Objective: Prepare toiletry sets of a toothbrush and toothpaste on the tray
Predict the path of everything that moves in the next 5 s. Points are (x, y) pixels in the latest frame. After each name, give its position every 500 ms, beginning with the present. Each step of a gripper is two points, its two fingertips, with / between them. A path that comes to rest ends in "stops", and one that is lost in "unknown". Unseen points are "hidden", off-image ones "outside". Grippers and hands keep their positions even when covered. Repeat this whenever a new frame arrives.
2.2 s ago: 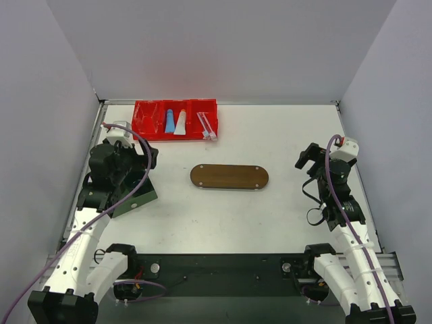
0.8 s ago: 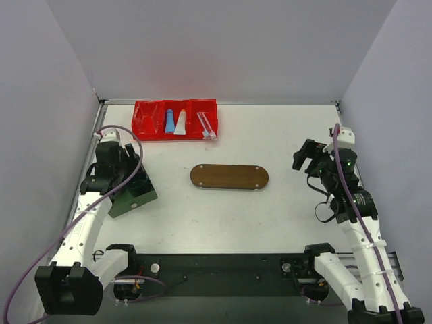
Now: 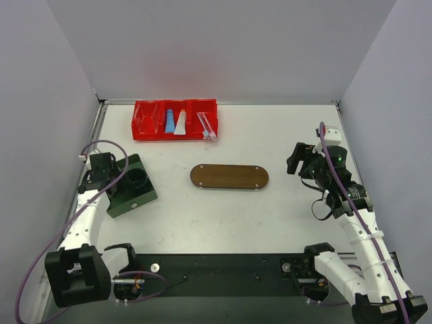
dark green mug: (137, 180) (137, 180) (137, 180) (137, 181) (141, 176) (164, 173) (202, 182) (219, 188) stops
robot's left gripper: (117, 191)/(127, 183) (126, 191)/(131, 188) (128, 189)/(130, 188) (128, 190)/(130, 188) (126, 180)/(128, 180) (155, 152)/(158, 153) (203, 167)/(204, 169) (212, 179)/(214, 180) (214, 177)/(215, 179) stops
robot's right gripper: (288, 160)/(307, 161) (288, 161)/(306, 162) (288, 161)/(304, 162) (288, 161)/(304, 162) (288, 161)/(304, 161) (285, 160)/(300, 160) (267, 165)/(278, 164) (233, 178)/(243, 176) (224, 181)/(233, 179) (227, 180)/(234, 179) (228, 182)/(233, 182)

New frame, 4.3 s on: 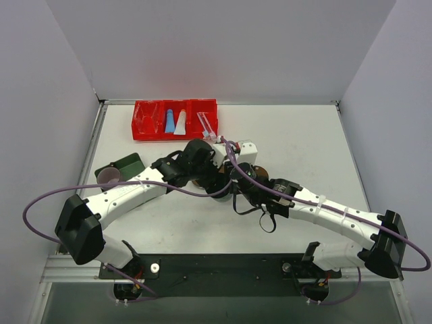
dark green mug: (219, 188) (220, 188) (221, 189) (227, 187) (247, 179) (255, 176) (256, 175) (257, 174) stops
robot's left gripper: (214, 177)/(215, 179) (215, 177)/(217, 178) (216, 179)/(218, 180) (216, 173)/(224, 180) (214, 170)/(226, 180) (197, 152)/(212, 159) (189, 151)/(205, 157) (185, 145)/(201, 150) stops
robot's right gripper: (225, 179)/(232, 178) (228, 182)/(235, 181) (230, 182)/(231, 182) (241, 181)/(242, 181) (258, 179)/(259, 179) (268, 175)/(269, 176) (270, 175)/(271, 176) (271, 175)/(272, 176) (271, 173)/(271, 174) stops

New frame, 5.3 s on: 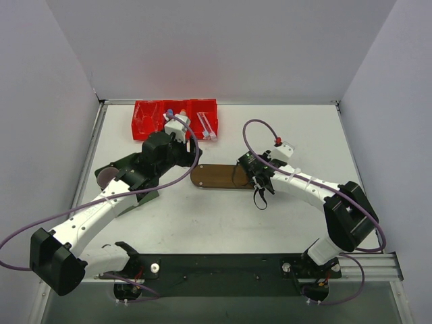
robot's left gripper: (184, 146)/(202, 151) (184, 146)/(202, 151) (184, 146)/(202, 151) (175, 142)/(193, 146) (151, 139)/(169, 139) stops
robot's right gripper: (266, 170)/(270, 173) (264, 168)/(273, 174) (266, 166)/(278, 174) (260, 164)/(275, 168) (252, 163)/(266, 163) (245, 170)/(253, 168) (246, 170)/(249, 169) (247, 170)/(248, 170) (247, 170)/(247, 170) (244, 172)/(244, 172) (245, 174)/(245, 174)

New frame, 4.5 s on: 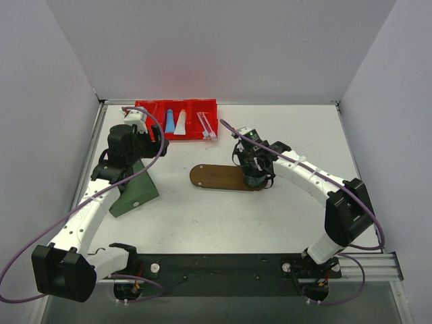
robot's left gripper: (151, 142)/(168, 142) (151, 142)/(168, 142) (151, 142)/(168, 142) (146, 142)/(165, 142) (129, 125)/(145, 124) (127, 107)/(137, 107) (133, 112)/(142, 113) (134, 115)/(142, 116) (129, 114)/(138, 115) (128, 115)/(137, 115) (133, 116)/(139, 116)
robot's right gripper: (244, 173)/(244, 173) (245, 174)/(245, 174) (245, 175)/(249, 174) (241, 175)/(253, 170) (249, 162)/(260, 159) stops

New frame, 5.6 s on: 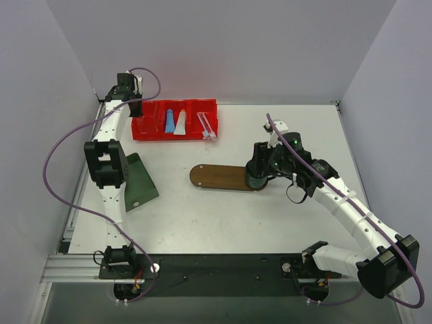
clear plastic toothbrush holder: (146, 119) (150, 117) (152, 107) (178, 128) (196, 141) (206, 147) (215, 151) (214, 149) (215, 146) (222, 143) (225, 153)
robot's left gripper: (136, 116)/(136, 116) (140, 114)/(140, 114) (139, 106)/(139, 106) (160, 122)/(160, 122) (185, 149)/(185, 149) (193, 152)/(193, 152) (195, 153)/(195, 153) (196, 154)/(199, 155) (199, 154)/(216, 167) (194, 139)/(210, 152) (202, 145)/(211, 156)
robot's right gripper: (250, 165)/(261, 162) (254, 164)/(264, 161) (261, 163)/(272, 162) (243, 151)/(257, 151) (215, 143)/(229, 145) (216, 146)/(225, 149) (214, 153)/(220, 155) (217, 152)/(217, 152) (223, 151)/(223, 151) (235, 142)/(235, 142) (233, 149)/(233, 149)

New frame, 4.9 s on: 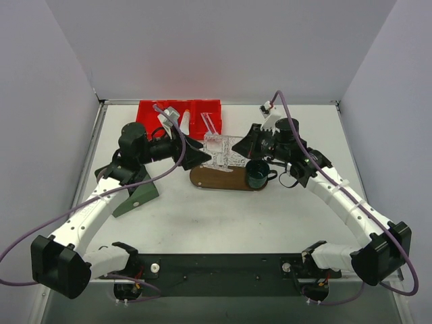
clear plastic toothbrush holder: (225, 152) (223, 160) (222, 160) (219, 158) (210, 149) (206, 152) (204, 154) stops
robot's left gripper: (202, 145)/(211, 156) (206, 153)/(211, 161) (211, 165)/(211, 167) (211, 166)/(211, 167) (205, 157)/(205, 157) (202, 157)/(202, 157) (203, 160)/(203, 160) (205, 162)/(205, 162) stops
robot's right gripper: (233, 148)/(233, 148) (231, 154)/(231, 154) (229, 153)/(229, 153) (227, 154)/(230, 153) (230, 152)/(240, 152) (236, 153)/(244, 153) (213, 163)/(219, 162) (211, 162)/(216, 161) (210, 162)/(215, 162) (208, 163)/(212, 163) (209, 163)/(211, 163)

